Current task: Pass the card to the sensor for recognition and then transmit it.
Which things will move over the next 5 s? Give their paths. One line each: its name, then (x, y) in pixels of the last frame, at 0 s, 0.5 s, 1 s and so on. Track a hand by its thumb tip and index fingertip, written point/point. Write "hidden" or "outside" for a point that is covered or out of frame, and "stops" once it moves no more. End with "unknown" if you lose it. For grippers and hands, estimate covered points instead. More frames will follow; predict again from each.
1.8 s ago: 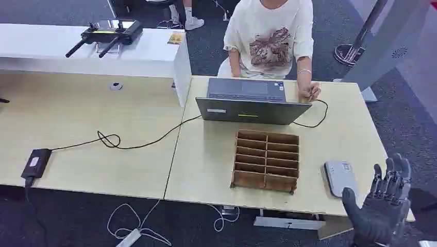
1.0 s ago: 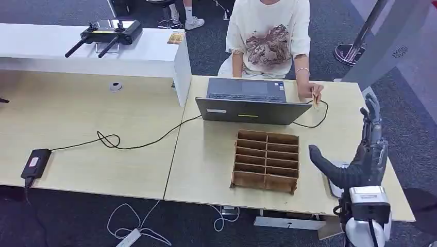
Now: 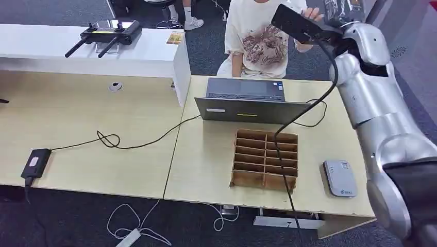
yellow printed card: hidden hidden hidden hidden (295, 20) (314, 19) (362, 32) (391, 61) (401, 92) (406, 119) (394, 130)
right robot hand: (306, 24)/(320, 0) (306, 25)/(319, 0) (306, 23)/(317, 0) (306, 17)/(314, 2) (305, 11)/(310, 3) (327, 6)/(334, 3) (378, 21)/(387, 16) (408, 51)/(416, 46) (417, 83)/(424, 78) (422, 111)/(428, 106) (407, 121)/(412, 115)
human hand on the right: (303, 15)/(309, 9) (304, 19)/(310, 14) (306, 32)/(313, 28) (310, 58)/(318, 56) (315, 83)/(322, 84) (313, 96)/(321, 98) (309, 99)/(317, 102) stops

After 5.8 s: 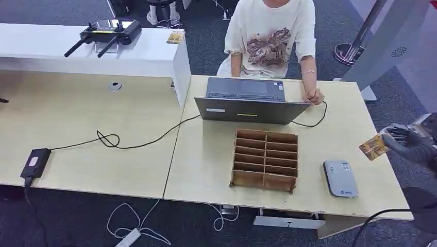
yellow printed card: (376, 146) (367, 161) (361, 166) (349, 168) (342, 169) (340, 170) (340, 173) (340, 176) stops
right robot hand: (383, 136)/(388, 129) (374, 151)/(377, 144) (366, 156)/(369, 149) (354, 158)/(357, 151) (346, 160)/(349, 152) (345, 161)/(346, 154) (344, 164)/(345, 157) (343, 167)/(344, 160) stops

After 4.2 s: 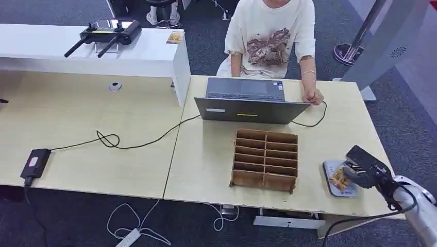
yellow printed card: (341, 177) (338, 178) (338, 178) (340, 165) (341, 135) (338, 99) (336, 63) (322, 48) (304, 47) (303, 50) (302, 51)
right robot hand: (343, 170)/(345, 162) (342, 168)/(344, 161) (342, 167)/(344, 160) (346, 156)/(349, 149) (348, 129)/(350, 121) (346, 96)/(345, 86) (344, 63)/(340, 50) (329, 50)/(323, 35) (309, 52)/(302, 34) (307, 53)/(301, 38) (307, 54)/(300, 40)
human hand on the right: (308, 100)/(315, 103) (308, 100)/(315, 103) (308, 100)/(315, 103) (308, 100)/(315, 103) (308, 100)/(315, 103) (308, 100)/(315, 103) (307, 100)/(315, 103) (307, 100)/(315, 103) (306, 98)/(313, 101) (299, 76)/(305, 80) (293, 52)/(299, 55)

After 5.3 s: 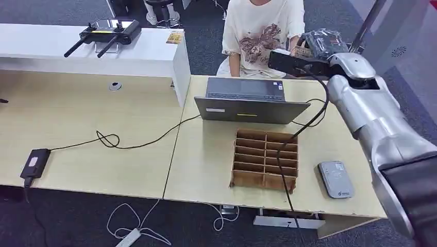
yellow printed card: (302, 52) (303, 74) (304, 83) (306, 86) (308, 89) stops
right robot hand: (307, 55)/(300, 40) (303, 50)/(310, 8) (315, 84)/(336, 38) (333, 132)/(368, 90) (351, 179)/(400, 141) (332, 197)/(378, 162) (303, 204)/(339, 169) (294, 199)/(316, 162) (283, 193)/(298, 153) (279, 190)/(292, 150) (277, 192)/(288, 153)
human hand on the right: (294, 52)/(300, 55) (298, 76)/(302, 82) (299, 85)/(303, 91) (298, 89)/(304, 94) (297, 94)/(304, 97) stops

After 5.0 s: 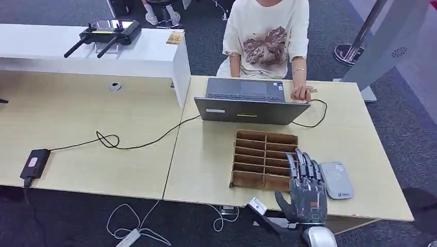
right robot hand: (277, 192)/(288, 154) (276, 192)/(286, 154) (277, 191)/(287, 152) (280, 189)/(291, 151) (283, 185)/(293, 153) (284, 182)/(292, 157) (282, 183)/(288, 162) (279, 182)/(283, 166) (275, 182)/(279, 168) (271, 183)/(275, 169) (271, 180)/(273, 170)

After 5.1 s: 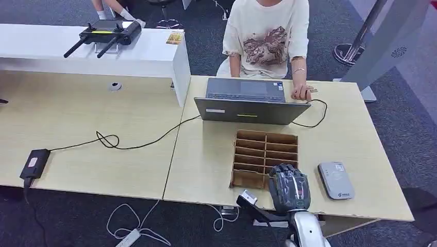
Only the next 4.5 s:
wooden slotted organizer: (265, 161) (266, 163) (266, 166) (266, 167) stops

